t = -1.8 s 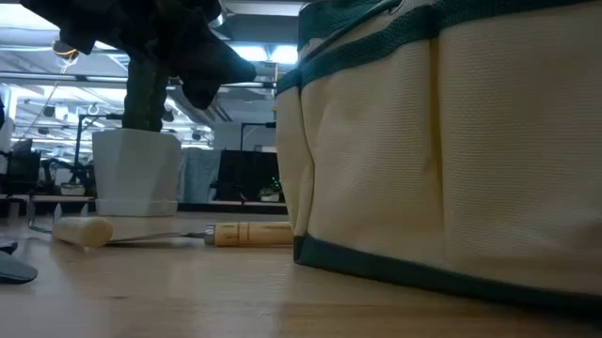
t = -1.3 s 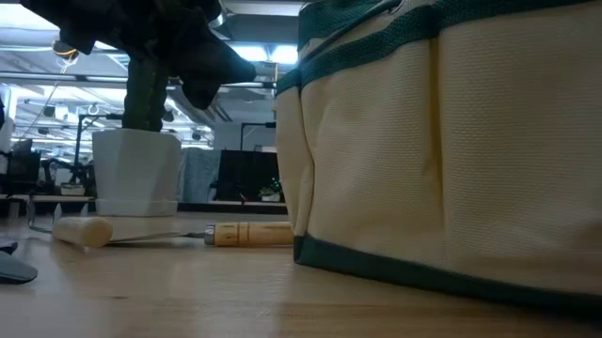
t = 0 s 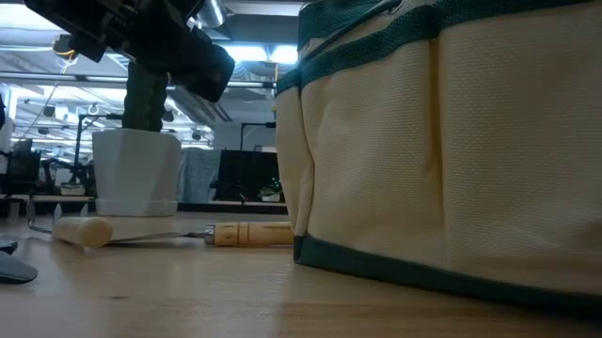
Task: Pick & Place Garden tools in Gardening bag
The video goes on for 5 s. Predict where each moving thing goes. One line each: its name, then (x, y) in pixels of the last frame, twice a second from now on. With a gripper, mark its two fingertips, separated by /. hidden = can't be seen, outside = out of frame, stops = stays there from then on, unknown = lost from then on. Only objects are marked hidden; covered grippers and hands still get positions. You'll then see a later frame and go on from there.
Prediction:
canvas gardening bag with green trim: (461, 150) (461, 150) (461, 150) (461, 150) (459, 150) (451, 151) (452, 151) (453, 149) (456, 146) (439, 131) (398, 111)
robot's left gripper: (222, 62)/(218, 58) (223, 60)/(219, 57) (231, 43)/(227, 39) stops
robot's right gripper: (437, 24)/(427, 40) outside/(424, 3) outside/(407, 16) (463, 11)/(437, 53) (456, 26)/(431, 67) outside/(410, 6) (418, 6)/(411, 48) (423, 35)/(415, 74) (426, 64)/(424, 70) (413, 54)/(412, 57) (391, 36)/(391, 38)

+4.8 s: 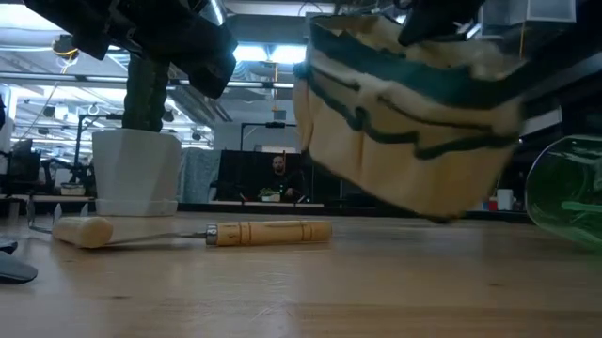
canvas gardening bag with green trim: (407, 115) (385, 105) (399, 127) (409, 146) (410, 149) (420, 148) (414, 147) (413, 148) (416, 153) (420, 154) (441, 168)
robot's right gripper: (399, 33)/(399, 35) (390, 44)/(390, 45) (395, 68)/(395, 69) (404, 88)/(404, 89) (405, 92)/(405, 93) (409, 88)/(409, 89) (408, 87)/(407, 89) (408, 87)/(407, 89) (409, 94)/(408, 95) (411, 95)/(411, 96) (417, 94)/(415, 100)

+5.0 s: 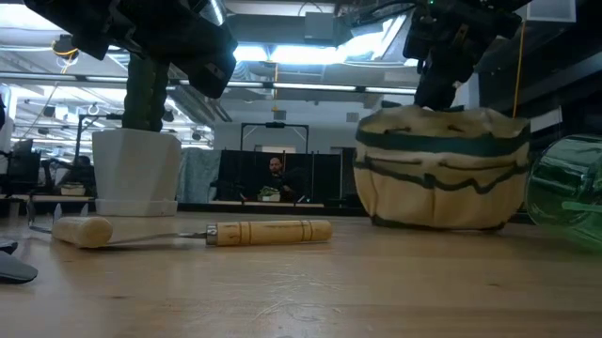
robot's right gripper: (417, 94)/(415, 100) (423, 68)/(419, 79) (463, 43)/(459, 59) outside/(490, 1) outside outside outside outside outside outside outside

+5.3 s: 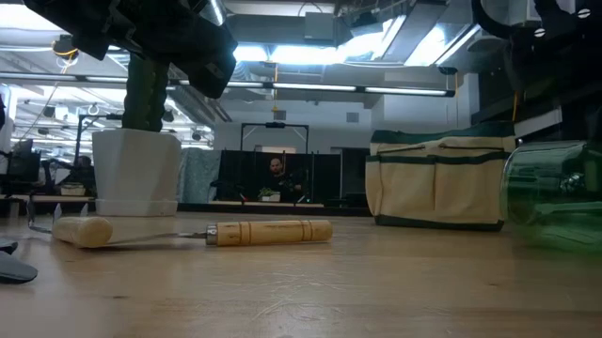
green spray bottle: (574, 196) (576, 196) (583, 192) (582, 192) (582, 192) (583, 192) (584, 192) (579, 192) (541, 195) (470, 179) (422, 135)
robot's right gripper: outside outside outside outside outside outside outside outside (564, 221)/(565, 223) (426, 168)/(430, 171) (365, 111)/(370, 114)

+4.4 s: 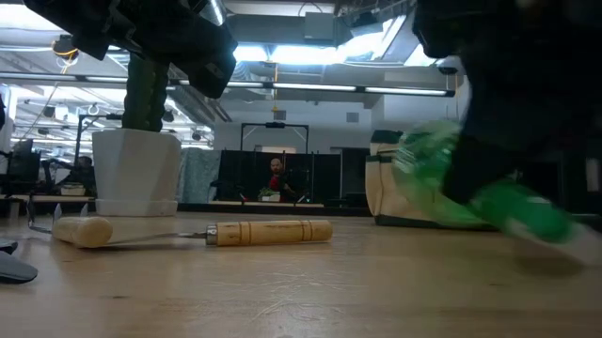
green spray bottle: (480, 188) (432, 144) (400, 103) (395, 66) (393, 39) (392, 32) (392, 35) (406, 42) (420, 48) (434, 56) (436, 59)
robot's right gripper: (442, 177)/(446, 180) (374, 122)/(379, 125) (340, 110)/(346, 112) (340, 62)/(344, 65) (364, 16)/(367, 19) (353, 35)/(356, 37) (387, 41)/(389, 41) (416, 59)/(417, 58) (418, 60)/(419, 59) (421, 65)/(423, 66) (429, 53)/(431, 56)

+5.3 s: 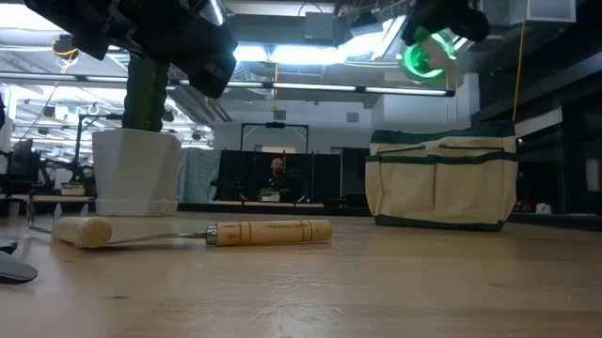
green spray bottle: (428, 55) (416, 49) (433, 58) (437, 63) (433, 71) (449, 77) (449, 84) (447, 91) (442, 107) stops
robot's right gripper: (403, 33)/(405, 36) (405, 31)/(407, 34) (441, 48)/(440, 50) (445, 52)/(444, 55) (443, 60)/(442, 63) (465, 55)/(463, 59) (466, 56)/(464, 60) (456, 65)/(455, 70) (452, 85)/(452, 89) (450, 91)/(449, 95) (453, 92)/(453, 96)

